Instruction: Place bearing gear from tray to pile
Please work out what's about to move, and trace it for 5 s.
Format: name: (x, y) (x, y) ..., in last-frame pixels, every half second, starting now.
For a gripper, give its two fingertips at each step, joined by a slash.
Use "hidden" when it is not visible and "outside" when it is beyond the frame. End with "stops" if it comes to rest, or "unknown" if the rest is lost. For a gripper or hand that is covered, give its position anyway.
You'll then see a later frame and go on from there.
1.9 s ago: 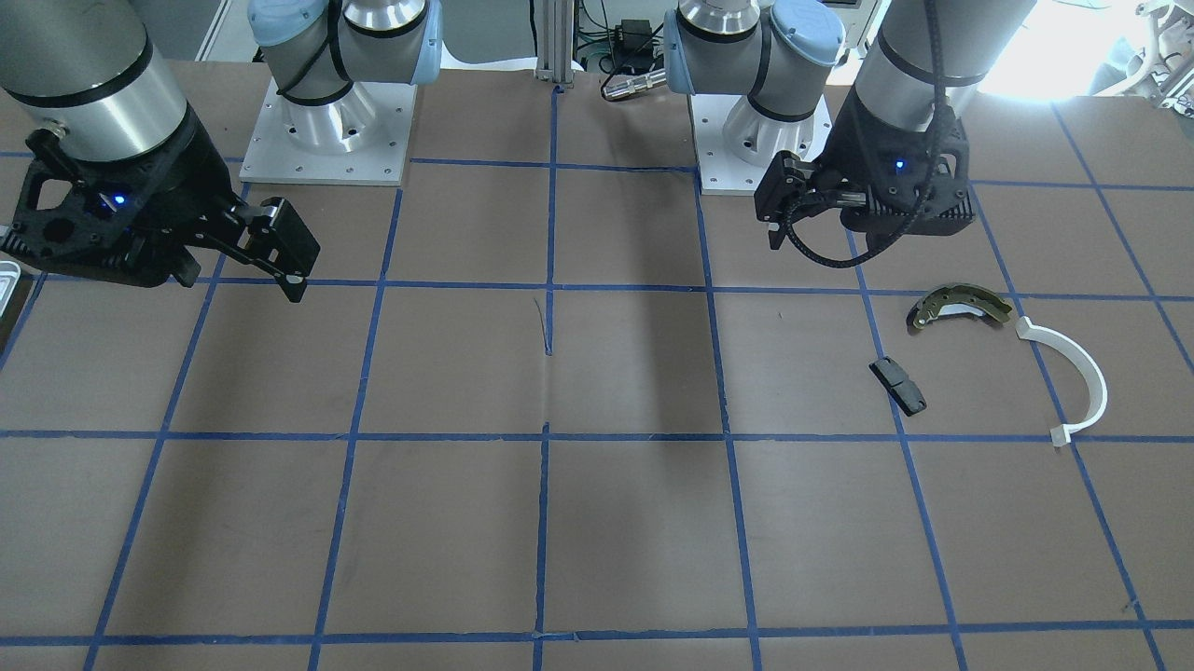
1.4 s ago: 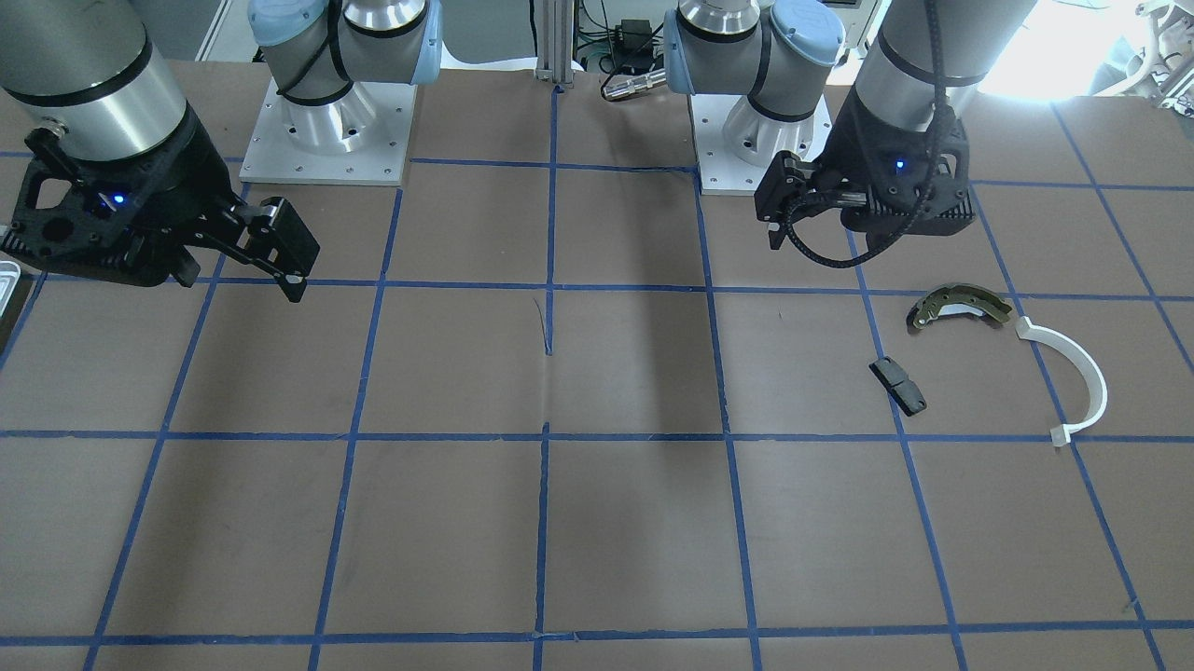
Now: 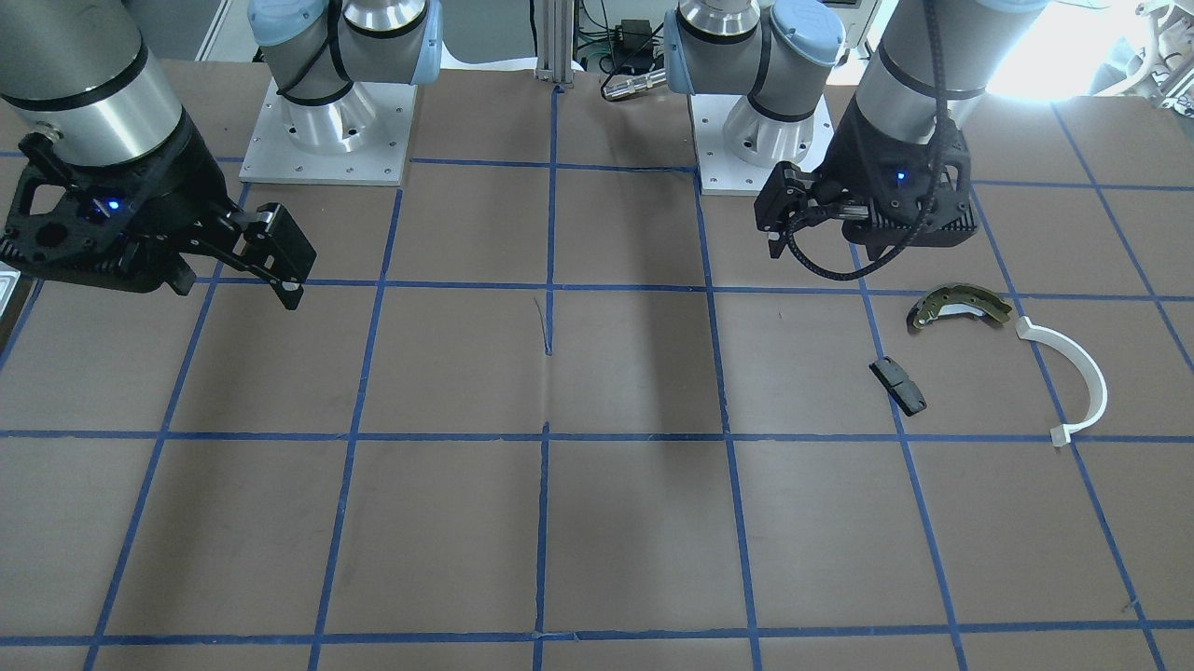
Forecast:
robot's right gripper: (287, 301)/(186, 290) (129, 297)/(26, 291) outside outside outside outside outside outside outside outside (213, 444)/(193, 442)

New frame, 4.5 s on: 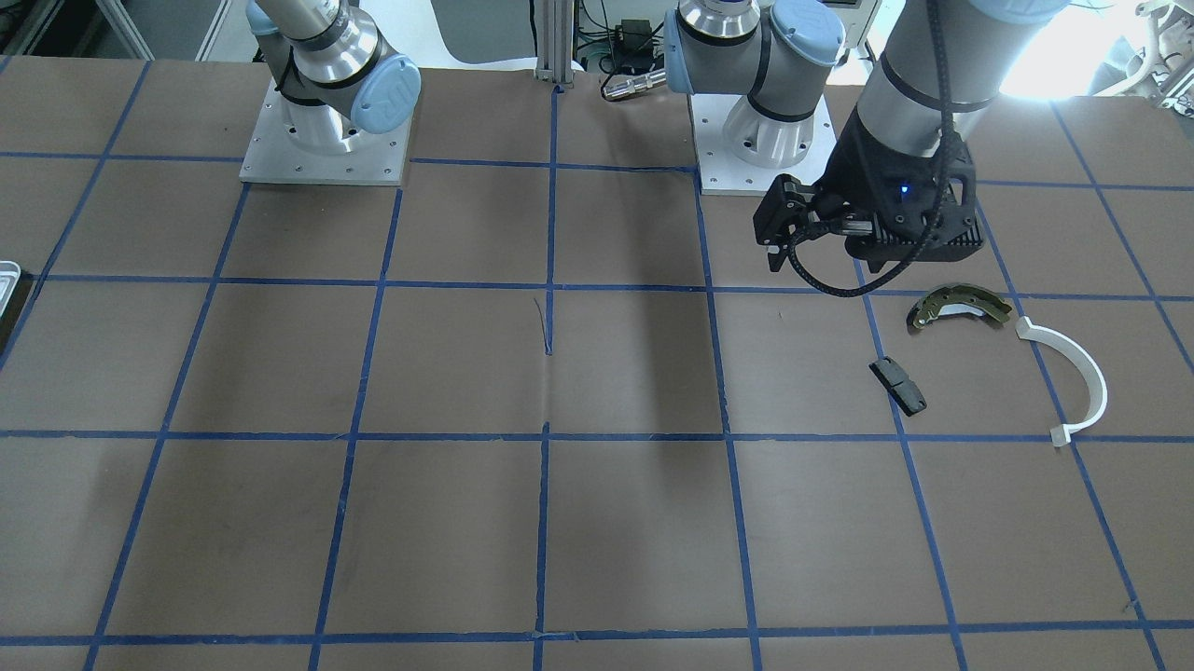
robot's left gripper: (866, 266)/(776, 266) (865, 266)/(776, 266) (865, 264)/(775, 263) (865, 263)/(775, 262) (865, 263)/(775, 262) (864, 265)/(775, 265) (802, 303)/(715, 298) (659, 391)/(578, 381) (582, 419)/(510, 413) (580, 434)/(513, 430) (576, 434)/(521, 432)
robot's right gripper: outside (210, 444)/(190, 441) (421, 458)/(402, 454) (536, 437)/(518, 434) (550, 428)/(533, 426) (525, 447)/(479, 443) (303, 457)/(221, 456) (20, 424)/outside outside outside outside

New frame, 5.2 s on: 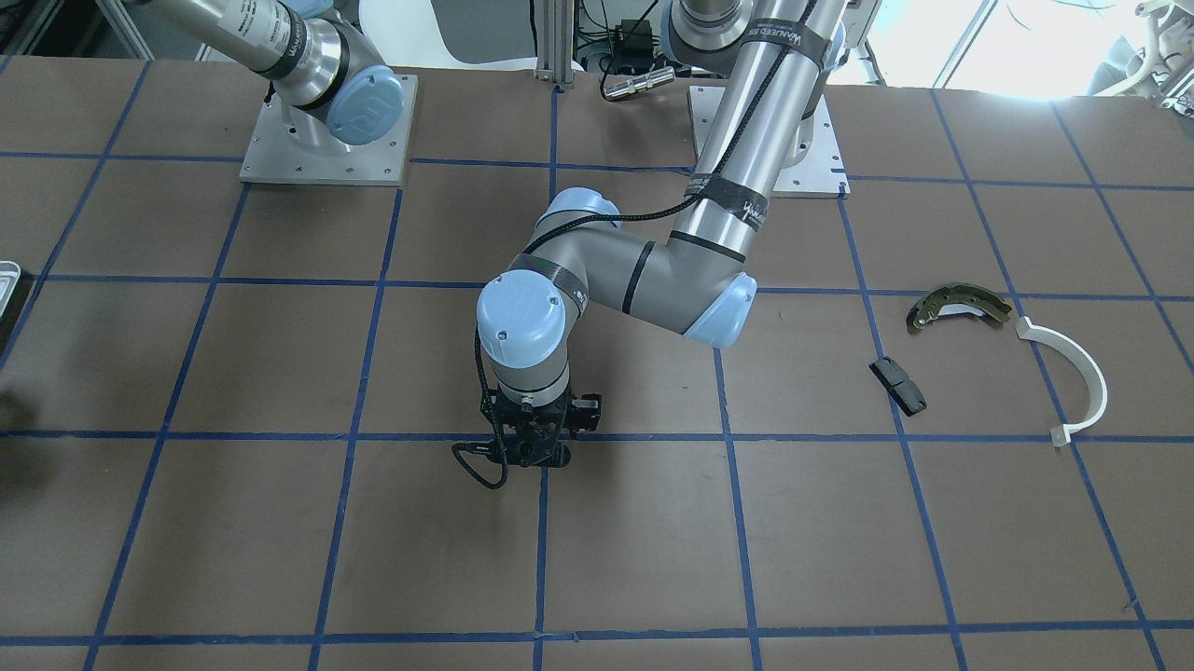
robot's left gripper: (567, 434)/(527, 433) (560, 439)/(543, 439) (679, 432)/(661, 431) (849, 417)/(831, 415) (934, 405)/(916, 402) (979, 389)/(963, 387) (1007, 391)/(969, 388) (999, 396)/(926, 389) (843, 413)/(769, 411) (674, 418)/(603, 414) (607, 449)/(537, 450)
robot's right gripper: outside outside outside (126, 426)/(114, 427) (366, 438)/(355, 436) (524, 445)/(514, 442) (552, 455)/(516, 449) (409, 441)/(328, 431) (261, 285)/(166, 273) (243, 254)/(144, 240) (284, 249)/(187, 237)

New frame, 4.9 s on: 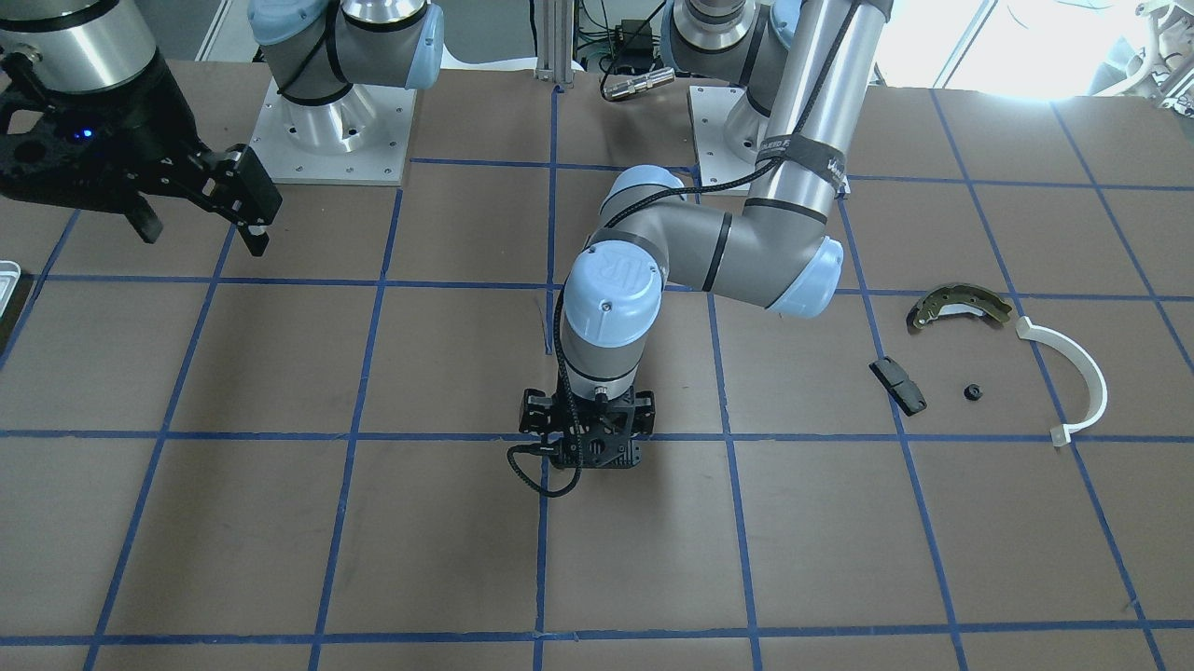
robot's left gripper: (617, 443)/(547, 442) (597, 459)/(529, 464) (588, 461)/(535, 466) (575, 467)/(557, 468) (720, 448)/(701, 450) (902, 423)/(884, 424) (971, 403)/(954, 403) (967, 395)/(951, 395) (963, 390)/(945, 390) (981, 395)/(952, 393) (968, 390)/(914, 386)
robot's right gripper: (265, 250)/(167, 238) (350, 258)/(257, 246) (357, 263)/(264, 250) (357, 266)/(264, 253) (355, 270)/(262, 258) (354, 273)/(260, 261) stops

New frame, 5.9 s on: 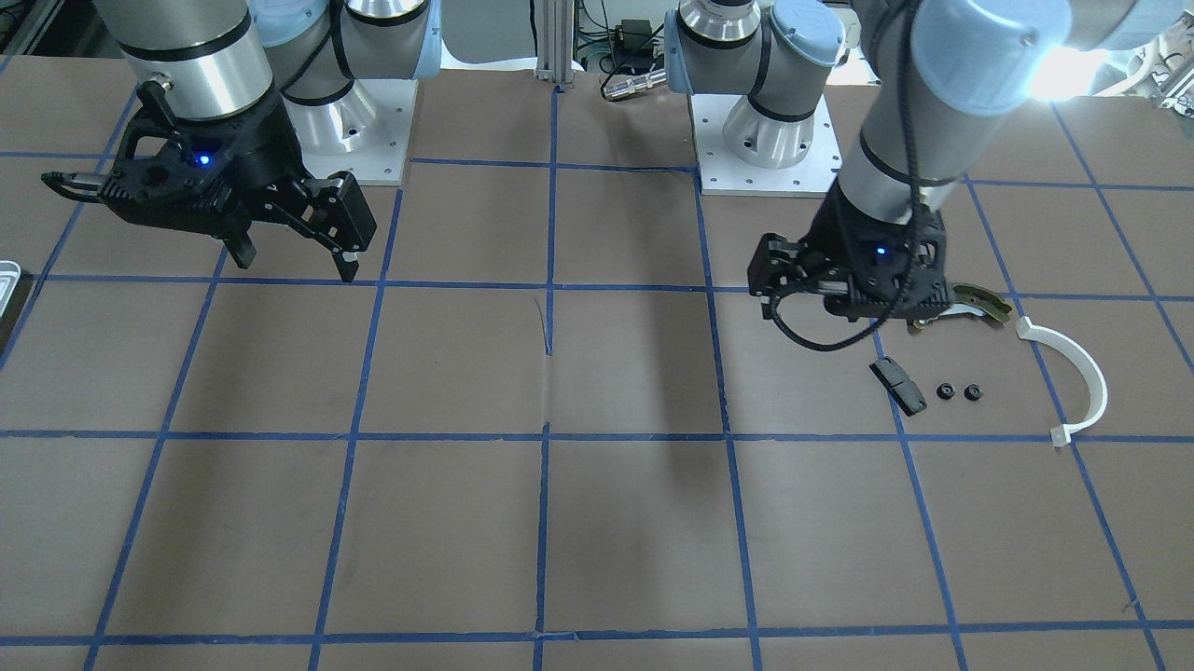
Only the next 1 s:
robot's left gripper: (817, 294)/(735, 290) (832, 275)/(743, 271) (840, 281)/(750, 279)

